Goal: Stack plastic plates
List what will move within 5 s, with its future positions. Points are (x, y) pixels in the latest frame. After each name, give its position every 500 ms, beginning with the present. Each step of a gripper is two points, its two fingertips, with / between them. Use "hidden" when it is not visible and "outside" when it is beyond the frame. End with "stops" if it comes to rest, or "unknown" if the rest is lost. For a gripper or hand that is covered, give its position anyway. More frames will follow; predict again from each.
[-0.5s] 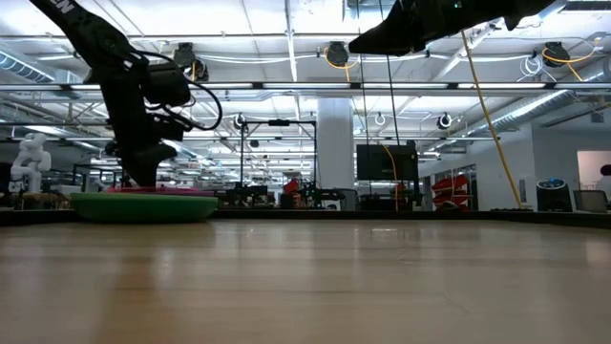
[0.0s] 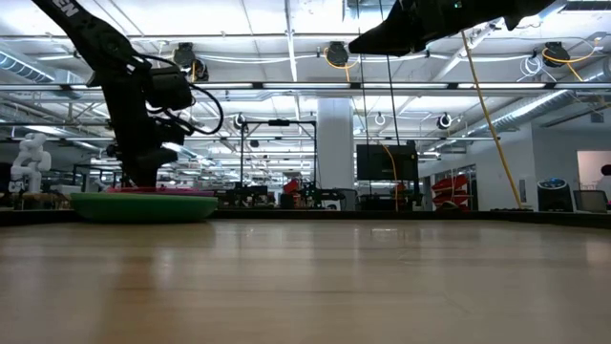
robot's left gripper: (153, 196)/(154, 197) (145, 200)/(146, 201) (179, 150)/(180, 150) (175, 105)/(175, 105) (159, 95)/(157, 94) (132, 60)/(130, 58) (126, 61)/(125, 61) (143, 80)/(142, 79) stops
robot's right gripper: (350, 47)/(349, 49) (350, 47)/(349, 49) (357, 67)/(356, 67) (366, 79)/(364, 79) (424, 113)/(422, 114) (466, 119)/(463, 121) (473, 119)/(473, 119) (471, 118)/(471, 119) (467, 97)/(467, 97) stops

